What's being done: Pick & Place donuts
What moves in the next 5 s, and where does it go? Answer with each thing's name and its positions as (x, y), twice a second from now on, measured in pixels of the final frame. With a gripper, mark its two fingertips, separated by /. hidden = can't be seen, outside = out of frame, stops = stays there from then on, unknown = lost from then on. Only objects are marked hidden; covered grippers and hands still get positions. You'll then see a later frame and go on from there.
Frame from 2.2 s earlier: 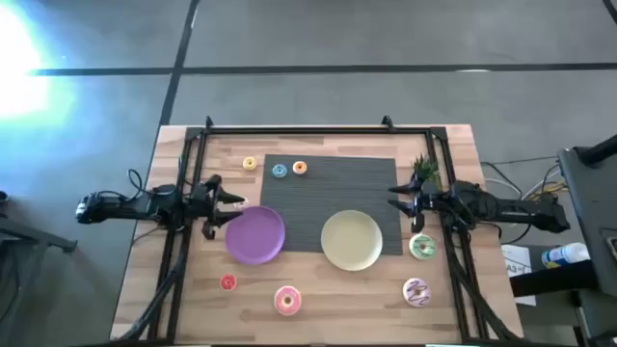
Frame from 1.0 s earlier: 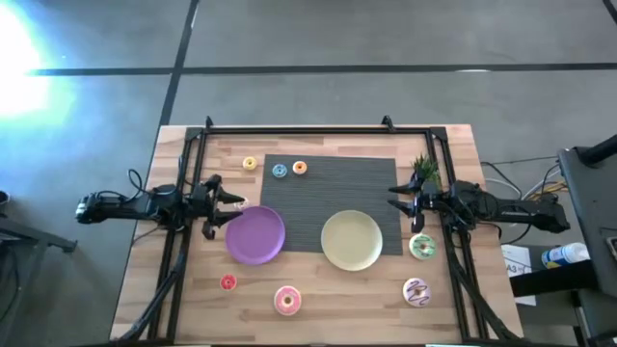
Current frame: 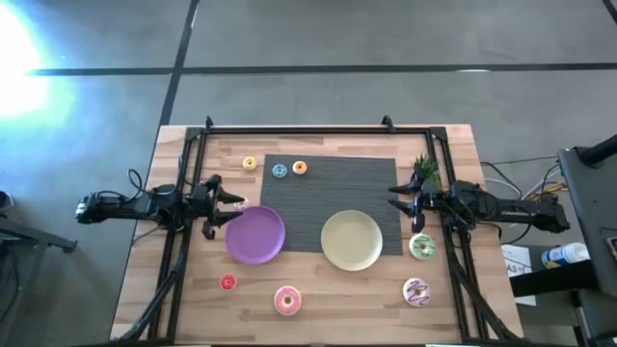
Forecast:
robot's right gripper: (388, 201)/(388, 191) (392, 190)/(389, 189) (400, 189)/(394, 188) (393, 220)/(397, 216) (406, 237)/(420, 231) (407, 256)/(423, 251) (408, 256)/(421, 250) (412, 253)/(418, 249) (379, 241)/(379, 241) (358, 251)/(359, 250) (357, 265)/(361, 253)

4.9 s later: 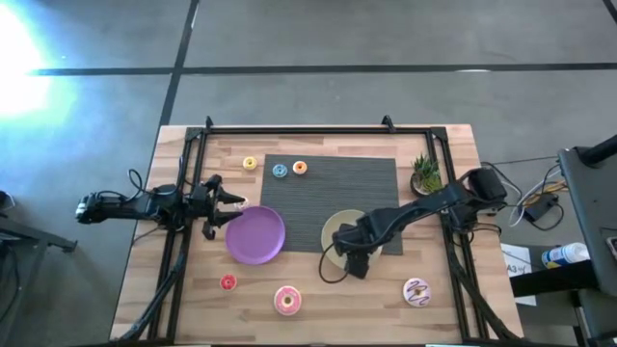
lavender striped donut: (416, 292) (416, 292) hidden (413, 290) (404, 282) (364, 230) (362, 224) stops
robot's left gripper: (244, 202)/(243, 213) (244, 202)/(243, 213) (244, 202)/(243, 213) (244, 202)/(243, 213) (244, 202)/(243, 213) (244, 202)/(243, 213) (244, 202)/(243, 213) (244, 202)/(243, 213) (244, 202)/(243, 213) (239, 195)/(233, 197) (232, 168)/(231, 167)
robot's right gripper: (356, 258)/(359, 249) (384, 268)/(389, 254) (418, 291)/(420, 275) (417, 289)/(418, 274) (407, 283)/(408, 281) (366, 229)/(367, 228) (362, 226)/(368, 222) (357, 209)/(366, 202) (322, 178)/(331, 172) (323, 179)/(331, 172) (325, 182)/(333, 175)

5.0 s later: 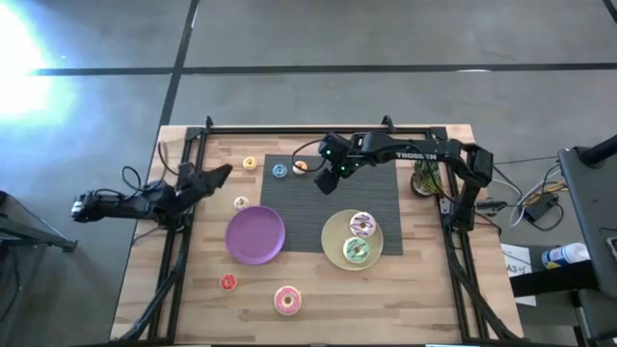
small yellow donut: (250, 163) (250, 163) (250, 163) (250, 163) (250, 163) (270, 168) (308, 187) (332, 210) (300, 210) hidden hidden
robot's left gripper: (233, 168)/(232, 167) (232, 165)/(240, 165) (232, 161)/(240, 159) (241, 160)/(249, 159) (251, 162)/(251, 162) (266, 161)/(266, 161) (316, 179)/(316, 179) (331, 206)/(331, 206) (285, 211)/(285, 211) (255, 217)/(255, 217) (246, 213)/(253, 218)
robot's right gripper: (325, 182)/(333, 175) (325, 182)/(332, 175) (325, 183)/(332, 175) (325, 183)/(333, 175) (325, 183)/(333, 175) (330, 181)/(337, 173) (355, 169)/(364, 162) (366, 182)/(376, 176) (359, 182)/(368, 176) (350, 187)/(358, 180) (340, 200)/(347, 192)

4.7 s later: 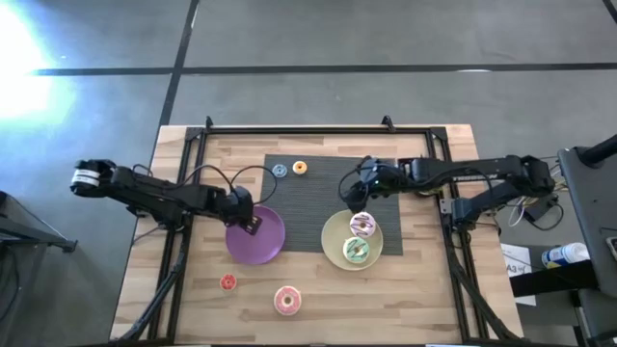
robot's left gripper: (251, 217)/(254, 219) (235, 200)/(243, 205) (237, 199)/(245, 202) (236, 199)/(243, 201) (240, 199)/(243, 200) (249, 190)/(249, 190) (241, 232)/(241, 232) (234, 232)/(238, 236) (256, 188)/(261, 190) (268, 164)/(273, 166) (272, 164)/(278, 167)
robot's right gripper: (346, 194)/(354, 187) (335, 201)/(342, 192) (330, 204)/(337, 195) (331, 204)/(338, 195) stops

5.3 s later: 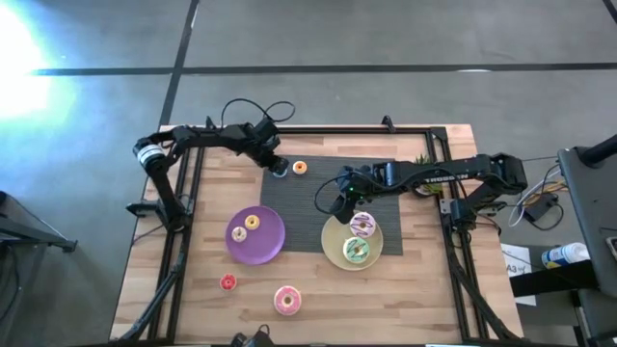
small blue donut: (280, 171) hidden (265, 201) (270, 226) stops
small orange donut: (300, 168) (302, 170) (302, 170) (302, 170) (302, 170) (302, 170) (302, 170) (304, 177) (307, 186) (310, 196) (318, 194)
robot's left gripper: (276, 166)/(280, 168) (278, 162)/(278, 162) (268, 215)/(268, 215) (271, 221)/(271, 224) (272, 197)/(274, 203) (290, 161)/(294, 163) (295, 161)/(299, 163) (296, 168)/(300, 170) (303, 169)/(303, 169) (309, 193)/(309, 193) (318, 191)/(318, 191)
robot's right gripper: (336, 203)/(343, 194) (337, 203)/(344, 194) (338, 202)/(345, 193) (337, 204)/(345, 194) (338, 204)/(345, 195) (340, 204)/(347, 195) (340, 204)/(347, 195) (340, 203)/(348, 193) (340, 203)/(347, 193) (325, 200)/(322, 187) (324, 202)/(321, 189)

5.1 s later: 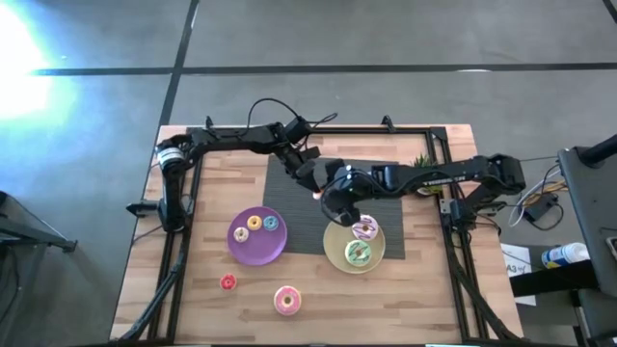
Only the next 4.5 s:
small orange donut: (319, 194) (317, 196) (315, 199) (292, 219) (275, 234) (274, 233) (273, 233) (273, 233) (272, 236) (266, 238)
robot's left gripper: (318, 191)/(318, 191) (320, 189)/(320, 189) (288, 162)/(292, 168) (258, 181)/(263, 188) (244, 186)/(249, 193) (239, 181)/(243, 188) stops
robot's right gripper: (324, 202)/(321, 190) (324, 195)/(324, 194) (322, 195)/(323, 194) (293, 219)/(294, 219) (275, 240)/(276, 239) (276, 232)/(280, 225) (277, 231)/(281, 223) (275, 227)/(276, 223) (280, 235)/(280, 235) (273, 236)/(273, 236)

